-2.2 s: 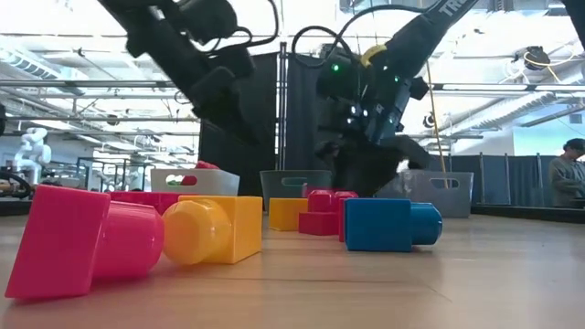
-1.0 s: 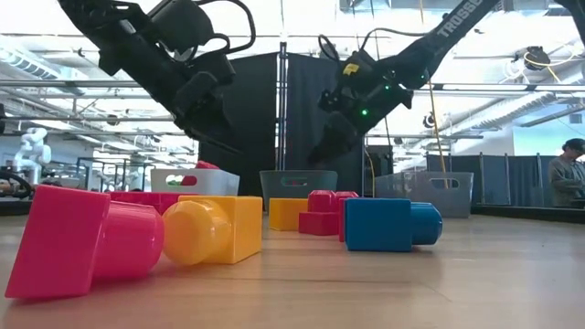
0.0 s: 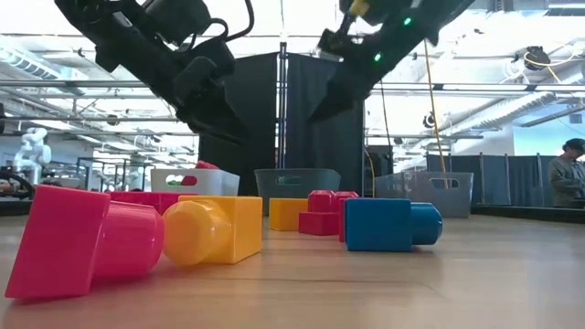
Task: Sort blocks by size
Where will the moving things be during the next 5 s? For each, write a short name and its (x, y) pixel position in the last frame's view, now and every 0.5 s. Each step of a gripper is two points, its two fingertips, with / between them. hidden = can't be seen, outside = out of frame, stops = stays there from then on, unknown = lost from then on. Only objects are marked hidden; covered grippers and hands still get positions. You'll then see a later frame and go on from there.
red block: (353, 211) (353, 211) (353, 211) (353, 211) (353, 211) (352, 211) (349, 211) (350, 179) (313, 131) (304, 138) (299, 166)
red studded block: (323, 213) (323, 213) (323, 213) (323, 213) (323, 213) (321, 213) (318, 213) (312, 213) stops
yellow single-stud block: (293, 214) (293, 214) (293, 214) (293, 214) (293, 214) (293, 214) (293, 214) (282, 214) stops
robot's left gripper: (246, 143)/(248, 137) (248, 135)/(249, 127) (249, 126)/(250, 118) (249, 121)/(249, 111) (249, 121)/(252, 112) (249, 121)/(252, 113) (250, 135)/(254, 128) (256, 143)/(260, 137) (252, 148)/(256, 143) stops
robot's right gripper: (311, 121)/(315, 116) (338, 106)/(338, 110) (348, 91)/(339, 100) (362, 92)/(346, 102) (396, 126)/(369, 133) (391, 190)/(358, 186) (408, 241)/(374, 231) (389, 217)/(370, 212) (313, 137)/(308, 137) (295, 131)/(298, 134) (299, 151)/(306, 154)

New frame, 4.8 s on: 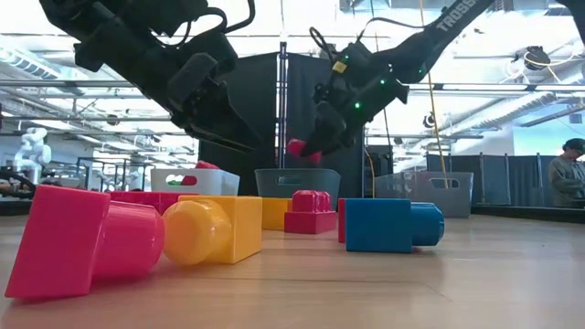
red block: (304, 151) (290, 188) (290, 188) (290, 188) (290, 188) (290, 188) (290, 188) (290, 188) hidden hidden hidden
red studded block: (310, 213) (310, 213) (310, 213) (310, 213) (315, 213) (310, 187) (304, 161) (299, 144) (294, 160) (289, 177) (286, 186)
yellow single-stud block: (280, 214) (280, 214) (280, 214) (280, 214) (278, 214) (274, 213) (270, 213) stops
robot's left gripper: (252, 149)/(255, 144) (252, 149)/(255, 144) (247, 154)/(251, 148) (246, 156)/(250, 150) (244, 157)/(248, 152) stops
robot's right gripper: (300, 154)/(305, 156) (299, 149)/(307, 154) (309, 131)/(304, 139) (314, 141)/(293, 146) (334, 213)/(308, 210) (339, 218)/(318, 216) (329, 206)/(317, 205) (303, 143)/(300, 142) (309, 143)/(312, 143) (312, 144)/(316, 144) (305, 134)/(311, 139)

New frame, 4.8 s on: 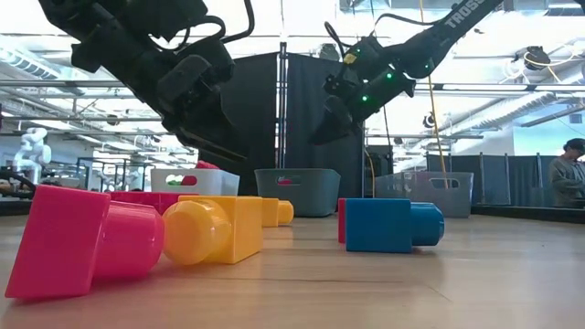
long red block: (154, 213) (154, 213) (154, 213) (154, 213) (154, 213) (161, 213) (184, 214) (231, 210) (265, 163) (293, 157) (309, 161)
robot's left gripper: (243, 159)/(246, 153) (238, 163)/(239, 155) (208, 175)/(198, 166) (157, 169)/(132, 148) (74, 167)/(22, 136) (73, 221)/(20, 206) (162, 222)/(141, 211) (165, 220)/(143, 209) (156, 218)/(130, 208) (149, 219)/(120, 211) (145, 226)/(117, 222)
robot's right gripper: (309, 141)/(315, 142) (300, 132)/(300, 138) (298, 107)/(290, 118) (243, 129)/(233, 133) (174, 171)/(166, 171) (187, 216)/(175, 210) (205, 232)/(193, 226) (222, 230)/(212, 225) (261, 165)/(252, 166) (287, 137)/(285, 135) (311, 174)/(314, 171)

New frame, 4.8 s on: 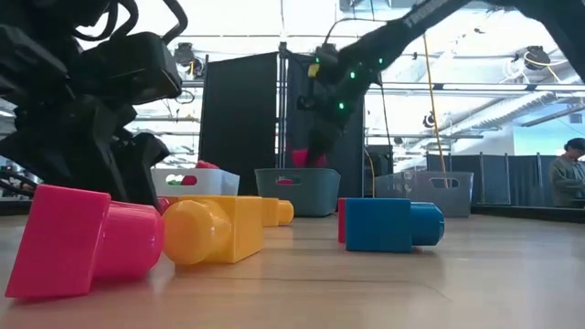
pinkish-red studded block: (86, 241) (86, 241) (86, 241) (86, 241) (86, 241) (44, 251) (34, 253) (34, 252) (62, 246) (107, 236) (152, 227)
yellow single-stud block: (214, 229) (214, 229) (214, 229) (214, 229) (214, 229) (214, 229) (214, 229) (214, 229) (222, 229) (235, 229) (248, 228)
robot's left gripper: (153, 222)/(127, 217) (145, 227)/(118, 223) (126, 235)/(91, 232) (81, 228)/(12, 222) (108, 183)/(30, 179) (172, 185)/(59, 179) (178, 160)/(43, 134) (156, 154)/outside (138, 248)/outside (142, 267)/outside (192, 251)/(140, 246)
robot's right gripper: (305, 163)/(307, 159) (308, 173)/(312, 171) (303, 137)/(306, 137) (328, 137)/(324, 140) (358, 127)/(351, 139) (396, 118)/(379, 135) (389, 105)/(372, 125) stops

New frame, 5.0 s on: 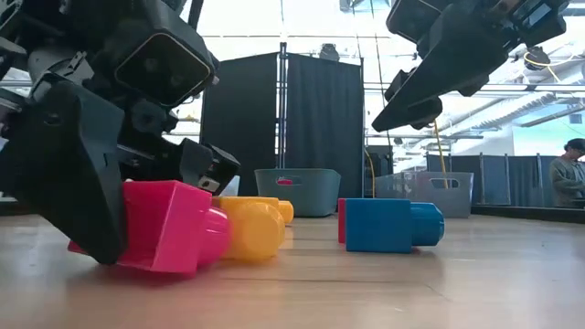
pinkish-red studded block: (152, 227) (208, 176) (265, 126) (322, 76) (321, 130) (363, 208) (430, 218) (430, 218) (412, 205) (354, 161) (304, 140)
yellow single-stud block: (248, 228) (261, 227) (275, 226) (289, 225) stops
robot's left gripper: (192, 251)/(140, 246) (300, 138)/(284, 114) (330, 78)/(332, 50) (335, 93)/(337, 69) (336, 96)/(339, 77) (333, 101)/(337, 83) (319, 108)/(320, 93) (313, 122)/(317, 110) (308, 121)/(311, 110) (266, 72)/(268, 60) (256, 88)/(258, 77)
robot's right gripper: (392, 102)/(375, 124) (393, 95)/(374, 105) (356, 83)/(347, 68) (336, 94)/(326, 73) (329, 99)/(329, 81) (327, 112)/(326, 95) (383, 123)/(363, 135) (430, 212)/(404, 209) (426, 234)/(412, 230) (339, 164)/(335, 161) (293, 143)/(296, 143)

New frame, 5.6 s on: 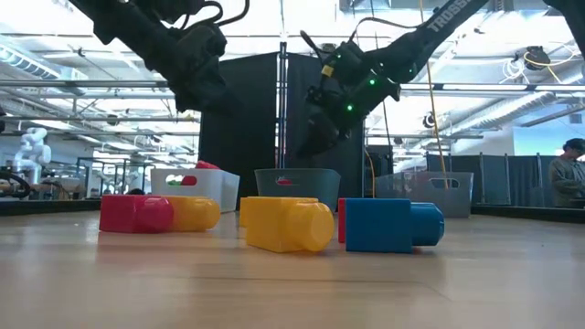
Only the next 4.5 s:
yellow single-stud block: (289, 225) (289, 225) (289, 225) (289, 225) (289, 225) (281, 225) (275, 226) stops
blue single-stud block: (394, 225) (394, 225) (394, 225) (394, 225) (394, 225) (370, 223) (362, 222) (377, 222) (364, 222) (361, 222)
robot's left gripper: (234, 118)/(238, 110) (233, 119)/(237, 112) (230, 136)/(234, 131) (237, 147)/(241, 144) (237, 142)/(239, 138) (236, 133)/(236, 128) (234, 130)/(234, 125) stops
robot's right gripper: (297, 156)/(304, 155) (299, 132)/(305, 132) (338, 124)/(333, 130) (372, 104)/(354, 119) (393, 135)/(364, 153) (391, 212)/(365, 214) (376, 210)/(359, 204) (400, 196)/(383, 193) (385, 226)/(371, 216) (369, 217)/(363, 211)

